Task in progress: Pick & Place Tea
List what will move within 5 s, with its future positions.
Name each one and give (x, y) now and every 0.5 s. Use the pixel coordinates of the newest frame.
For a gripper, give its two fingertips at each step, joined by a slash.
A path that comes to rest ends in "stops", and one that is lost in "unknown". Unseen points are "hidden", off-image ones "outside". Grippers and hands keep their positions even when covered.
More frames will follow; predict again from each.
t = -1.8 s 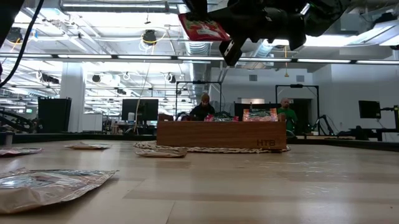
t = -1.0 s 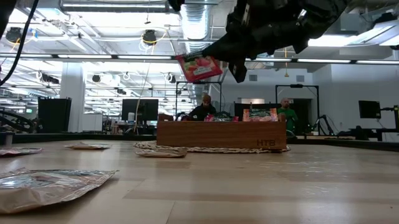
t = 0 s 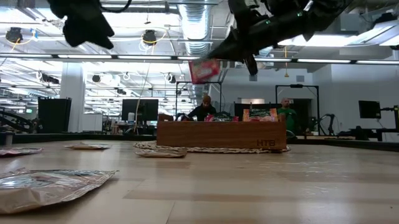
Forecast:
red strawberry tea packet: (204, 70) (214, 65) (224, 61) (218, 92) (218, 104) (220, 113) (221, 119) (222, 122) (222, 121) (222, 119) (221, 124)
robot's left gripper: (113, 47)/(113, 36) (108, 57)/(107, 45) (111, 54)/(108, 42) (109, 52)/(107, 39) stops
robot's right gripper: (209, 55)/(209, 55) (227, 55)/(227, 55) (233, 49)/(233, 49) (223, 81)/(223, 81) (231, 89)/(231, 89) (228, 102)/(228, 102) (230, 106)/(230, 106) (230, 108)/(230, 108) (230, 106)/(230, 106) (228, 105)/(229, 105) (224, 100)/(225, 101)

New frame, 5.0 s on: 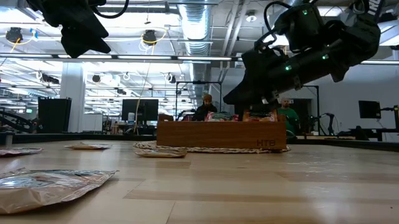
robot's left gripper: (111, 50)/(108, 37) (110, 50)/(107, 36) (109, 50)/(108, 34) (124, 31)/(125, 11) (66, 81)/(67, 72) (58, 96)/(53, 92) (16, 117)/(7, 117) (24, 122)/(12, 120) (33, 122)/(18, 121) (27, 121)/(13, 119) (30, 120)/(14, 118)
robot's right gripper: (224, 100)/(225, 101) (231, 51)/(232, 53) (274, 14)/(274, 14) (306, 8)/(306, 9) outside outside stops

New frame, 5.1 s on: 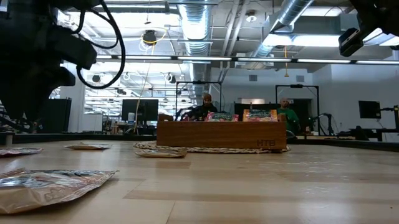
red strawberry tea packet: (14, 152) (14, 152) (14, 152) (14, 152) (16, 151) (21, 143) (53, 109) (146, 45) (197, 32) (205, 24) (207, 22)
robot's left gripper: (30, 121)/(13, 120) (24, 136)/(8, 135) (24, 138)/(8, 139) (17, 156)/(1, 158) (13, 157)/(5, 158) (10, 156)/(10, 156) (54, 101)/(54, 101) (141, 47)/(141, 47) (193, 26)/(193, 26) (199, 18)/(199, 18) (198, 18)/(198, 18)
robot's right gripper: outside outside outside outside outside outside outside outside outside (269, 1)/(268, 9) outside/(229, 14)

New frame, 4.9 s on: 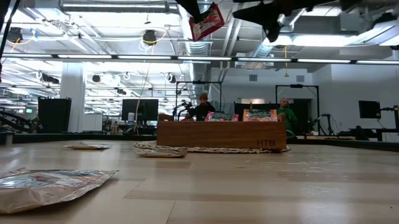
red strawberry tea packet: (207, 22) (207, 24) (207, 25) (208, 27) (208, 30) (204, 28) (211, 38) (228, 40) (225, 55) (219, 83) (221, 102)
robot's left gripper: (198, 18)/(198, 18) (198, 18)/(198, 18) (198, 18)/(198, 18) (198, 18)/(198, 18) (198, 17)/(198, 17) (194, 16)/(194, 16) (172, 18)/(172, 18) (129, 26)/(129, 26) (110, 56)/(110, 56) (105, 62)/(105, 62) (105, 62)/(105, 62)
robot's right gripper: (234, 2)/(234, 15) (213, 3)/(214, 19) (211, 8)/(212, 20) (211, 13)/(211, 16) (211, 14)/(211, 14) (212, 19)/(212, 19) (217, 35)/(217, 35) (238, 25)/(238, 25) (238, 45)/(238, 45) (225, 75)/(225, 75) (228, 94)/(228, 94)

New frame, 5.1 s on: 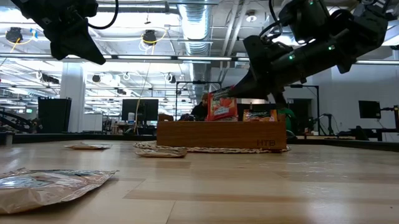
red strawberry tea packet: (221, 105) (220, 108) (219, 112) (218, 113) (218, 111) (218, 111) (221, 117) stops
robot's left gripper: (105, 62)/(105, 62) (107, 60)/(107, 60) (106, 60)/(106, 60) (106, 60)/(106, 60) (105, 61)/(105, 61) (107, 59)/(107, 59) (107, 59)/(107, 59) (107, 59)/(107, 59) (106, 59)/(106, 59) (105, 60)/(105, 60) (107, 76)/(107, 76)
robot's right gripper: (229, 94)/(229, 94) (226, 106)/(226, 106) (226, 108)/(226, 108) (225, 108)/(226, 110) (224, 99)/(227, 103) (223, 74)/(224, 76) (217, 98)/(218, 99) (220, 89)/(220, 89) (270, 39)/(270, 39) (337, 32)/(337, 32) outside

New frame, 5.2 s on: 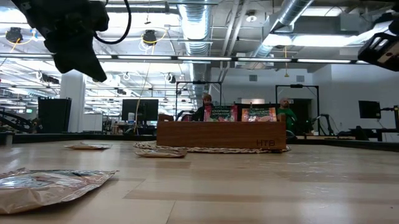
orange tea packet: hidden hidden hidden hidden hidden hidden hidden (395, 168) (394, 165) (377, 149) (359, 134)
robot's left gripper: (106, 80)/(106, 80) (104, 81)/(104, 81) (102, 83)/(102, 83) (99, 85)/(99, 85) (98, 87)/(98, 87) (94, 90)/(94, 90) (95, 89)/(95, 89) (95, 89)/(95, 89) (95, 89)/(95, 89) (95, 89)/(95, 89) (109, 77)/(109, 77)
robot's right gripper: outside outside outside outside outside outside outside/(386, 172) (395, 177)/(384, 173) (389, 175)/(388, 175) (381, 166)/(381, 166) (332, 100)/(332, 100)

